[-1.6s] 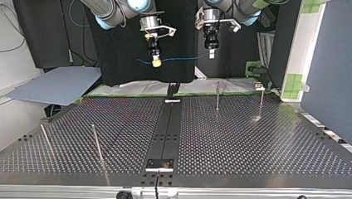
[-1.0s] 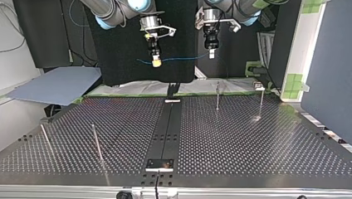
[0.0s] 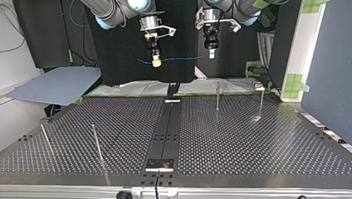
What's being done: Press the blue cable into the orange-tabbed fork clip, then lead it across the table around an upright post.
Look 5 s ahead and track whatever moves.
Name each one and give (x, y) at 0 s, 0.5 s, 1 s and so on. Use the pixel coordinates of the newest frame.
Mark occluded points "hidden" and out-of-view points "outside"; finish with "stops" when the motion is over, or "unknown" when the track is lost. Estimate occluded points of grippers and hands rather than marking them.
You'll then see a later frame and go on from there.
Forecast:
robot's right gripper: (157, 63) (157, 63) (157, 63) (157, 63) (157, 63) (157, 63) (157, 63) (157, 63) (157, 63) (161, 56) (158, 55)

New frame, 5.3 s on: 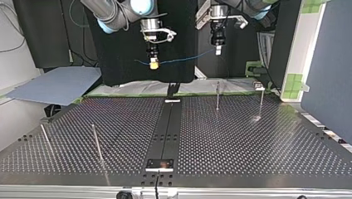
blue cable: (185, 59) (189, 62) (194, 66) (195, 70) (195, 74) (196, 77) (198, 79) (200, 80) stops
robot's left gripper: (218, 54) (224, 61) (228, 64) (228, 69) (225, 71) (224, 77) (229, 83) (233, 85) stops
robot's right gripper: (155, 65) (157, 75) (168, 73) (169, 74) (167, 79) (168, 81) (170, 81) stops

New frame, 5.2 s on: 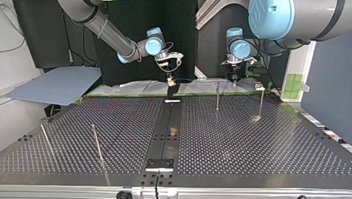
blue cable: (202, 80) (202, 81) (200, 81) (199, 81) (198, 82) (197, 83) (196, 85) (195, 87) stops
robot's left gripper: (235, 86) (235, 86) (233, 86) (232, 88) (234, 92) (235, 97) (238, 99) (237, 100) (237, 96) (232, 84) (230, 82)
robot's right gripper: (172, 82) (172, 82) (170, 83) (168, 83) (167, 84) (165, 87) (158, 91) stops

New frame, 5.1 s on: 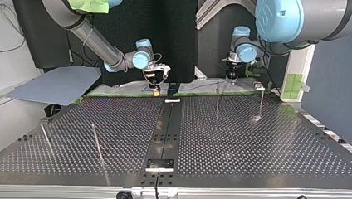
robot's left gripper: (231, 82) (227, 81) (222, 81) (221, 81) (221, 81) (219, 81) (216, 80) (217, 83) (212, 85) (209, 88) (209, 88)

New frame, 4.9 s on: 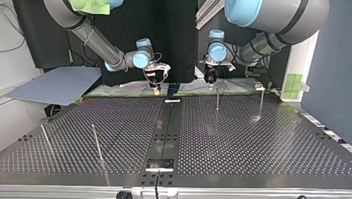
blue cable: (191, 90) (190, 91) (190, 91) (190, 91) (190, 92) (190, 92) (189, 93) (186, 96) (183, 99) (179, 103) (176, 108)
robot's left gripper: (209, 87) (207, 89) (208, 91) (208, 92) (207, 94) (206, 94) (206, 93) stops
robot's right gripper: (158, 91) (158, 91) (158, 90) (158, 90) (158, 90) (158, 90) (155, 93) (153, 99) (150, 106) (146, 116) (142, 124)

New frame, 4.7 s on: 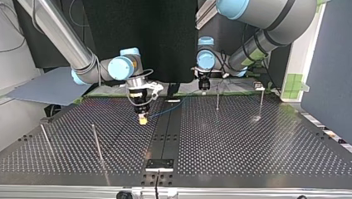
blue cable: (178, 105) (174, 110) (170, 116) (165, 121) (158, 124) (151, 126) (145, 127) (139, 128) (134, 124) (132, 123) (137, 122)
robot's right gripper: (145, 119) (140, 128) (132, 138) (123, 144) (110, 151) (98, 153) (86, 154) (74, 154) (67, 150) (65, 145) (79, 131)

